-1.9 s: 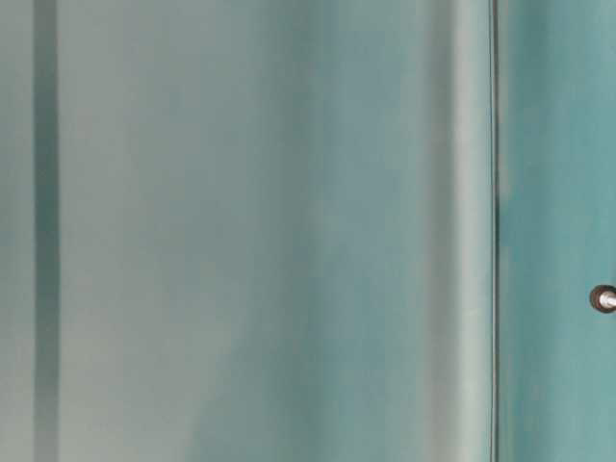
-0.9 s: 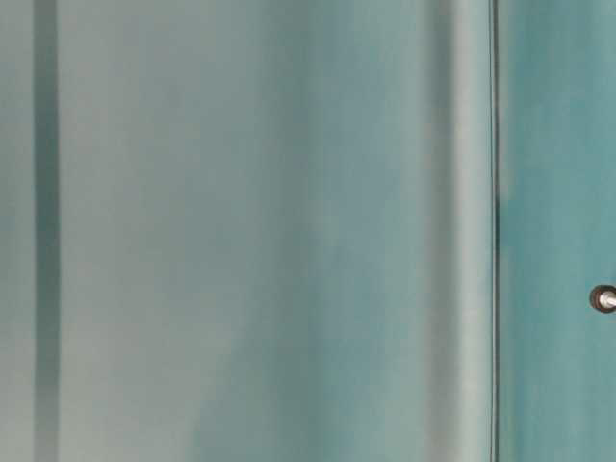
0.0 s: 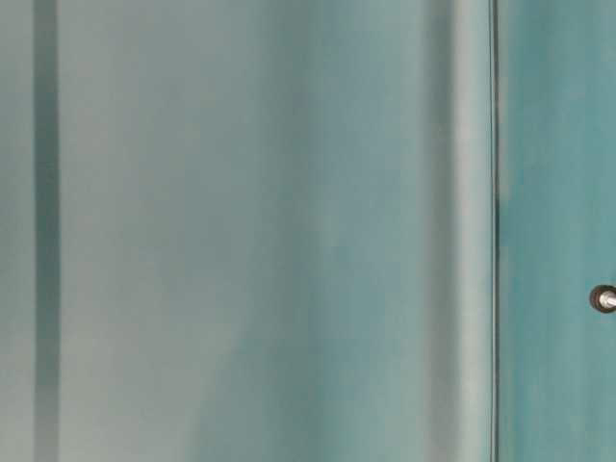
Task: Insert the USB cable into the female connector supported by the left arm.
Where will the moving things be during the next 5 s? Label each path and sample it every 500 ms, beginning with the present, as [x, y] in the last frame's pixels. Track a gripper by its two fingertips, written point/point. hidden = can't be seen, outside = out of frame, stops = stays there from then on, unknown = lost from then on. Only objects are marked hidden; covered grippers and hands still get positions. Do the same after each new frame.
left gripper: outside [513, 458]/[513, 458] [525, 454]/[525, 454] [542, 443]/[542, 443] [561, 438]/[561, 438] [572, 435]/[572, 435] [585, 417]/[585, 417] [608, 386]/[611, 399] [608, 361]/[614, 409] [613, 360]/[614, 409] outside

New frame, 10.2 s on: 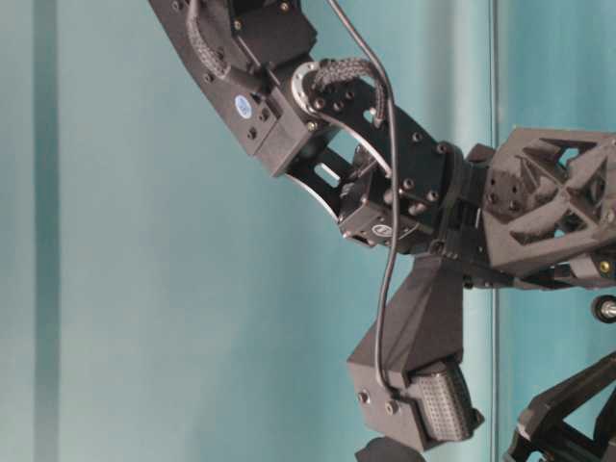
black round connector with metal centre: [605, 309] [603, 313] [604, 312] [605, 307] [608, 298] stops
black USB cable: hidden [606, 77] [589, 79] [602, 77] hidden hidden hidden hidden hidden hidden hidden

